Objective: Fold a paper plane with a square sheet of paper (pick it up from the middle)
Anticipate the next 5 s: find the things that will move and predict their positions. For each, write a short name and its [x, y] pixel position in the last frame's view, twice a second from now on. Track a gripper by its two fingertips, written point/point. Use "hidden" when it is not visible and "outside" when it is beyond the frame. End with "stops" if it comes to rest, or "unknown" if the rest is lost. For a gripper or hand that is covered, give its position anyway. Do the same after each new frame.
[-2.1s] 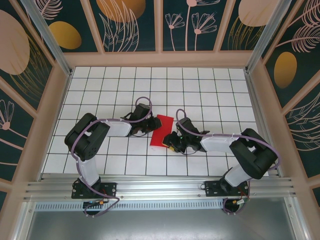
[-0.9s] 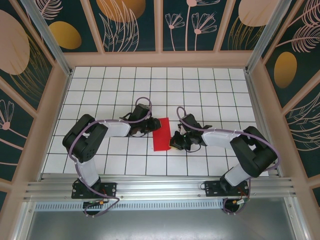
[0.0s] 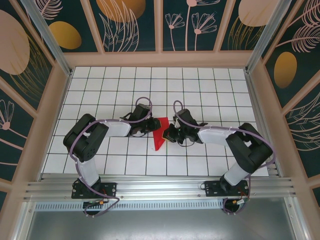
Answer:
robot's left gripper: [156, 127]/[159, 125] [154, 122]/[158, 120] [154, 124]/[156, 123] [154, 124]/[156, 123] [154, 124]/[157, 123] [154, 124]/[157, 123] [154, 124]/[157, 123] [154, 124]/[157, 123] [154, 124]/[157, 123] [144, 120]/[147, 118] [146, 125]/[148, 123]
robot's right gripper: [163, 137]/[163, 137] [161, 137]/[161, 137] [160, 135]/[160, 135] [159, 135]/[159, 135] [158, 135]/[159, 135] [159, 136]/[159, 136] [159, 136]/[160, 136] [159, 136]/[159, 136] [158, 136]/[159, 136] [154, 135]/[159, 136] [157, 136]/[158, 137]

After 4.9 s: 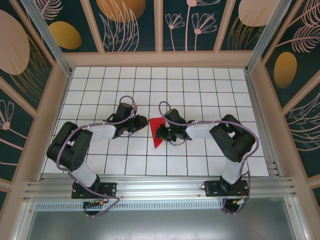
robot's left gripper: [145, 124]/[148, 122] [154, 129]/[155, 129] [154, 133]/[154, 133] stops
robot's right gripper: [157, 136]/[158, 137] [158, 136]/[158, 137] [158, 136]/[158, 137] [157, 136]/[158, 137] [156, 135]/[157, 135] [155, 143]/[156, 143] [155, 145]/[156, 146] [155, 146]/[156, 146] [154, 148]/[155, 148] [154, 148]/[155, 148] [155, 142]/[156, 142]

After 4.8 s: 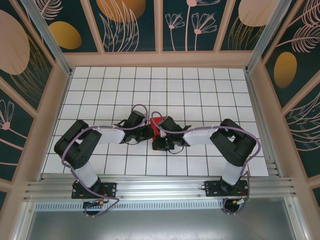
robot's left gripper: [153, 134]/[153, 134] [153, 134]/[153, 134] [153, 134]/[153, 134] [153, 134]/[153, 134] [153, 134]/[153, 134] [153, 134]/[153, 134] [153, 134]/[153, 134] [153, 134]/[153, 134] [153, 134]/[153, 134] [148, 129]/[151, 128] [149, 140]/[150, 140]
robot's right gripper: [154, 148]/[154, 148] [159, 136]/[160, 137] [160, 140]/[161, 141] [160, 133]/[161, 133] [162, 134]/[163, 135] [165, 131]/[166, 131] [164, 130]/[164, 130] [163, 133]/[164, 133] [165, 131]/[166, 131] [161, 136]/[162, 136] [161, 136]/[161, 136]

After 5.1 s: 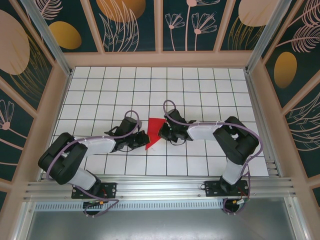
red paper sheet: [155, 131] [155, 131] [154, 131] [154, 131] [154, 131] [155, 130] [155, 130] [155, 130] [156, 129] [161, 127] [168, 124]
robot's left gripper: [149, 141]/[149, 141] [148, 143]/[148, 143] [148, 143]/[149, 143] [148, 146]/[149, 146] [148, 146]/[148, 146] [146, 143]/[148, 143] [147, 133]/[150, 132] [146, 134]/[149, 133] [146, 133]/[149, 132] [144, 127]/[152, 126] [145, 122]/[155, 126]
robot's right gripper: [160, 135]/[161, 135] [155, 135]/[156, 135] [154, 141]/[155, 141] [154, 140]/[155, 141] [160, 134]/[161, 134] [165, 124]/[168, 125] [162, 130]/[168, 133] [157, 133]/[162, 136] [156, 134]/[158, 135] [163, 129]/[163, 129] [169, 126]/[169, 126]

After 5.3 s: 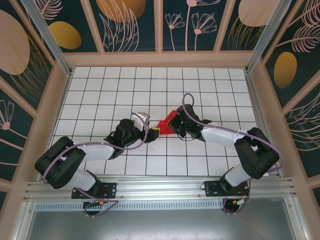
robot's left gripper: [150, 123]/[159, 129] [159, 125]/[165, 134] [161, 125]/[164, 131] [162, 127]/[164, 129] [163, 128]/[165, 131] [163, 128]/[166, 132] [163, 128]/[166, 132] [164, 130]/[165, 132] stops
robot's right gripper: [169, 125]/[169, 125] [170, 124]/[170, 124] [170, 125]/[170, 125] [170, 125]/[170, 125] [170, 126]/[170, 126] [170, 126]/[170, 127] [170, 128]/[170, 128] [169, 127]/[171, 129] [174, 122]/[179, 126] [172, 127]/[177, 130] [169, 126]/[173, 129]

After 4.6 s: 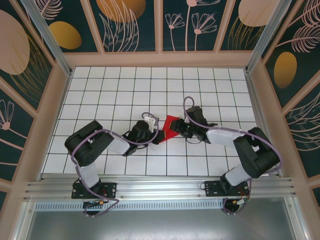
robot's left gripper: [164, 133]/[165, 133] [163, 133]/[164, 133] [162, 133]/[165, 133] [163, 134]/[165, 133] [157, 129]/[161, 129] [158, 133]/[162, 132] [158, 135]/[161, 135] [158, 135]/[161, 135] [158, 128]/[160, 128] [161, 132]/[163, 132] [160, 132]/[161, 132]

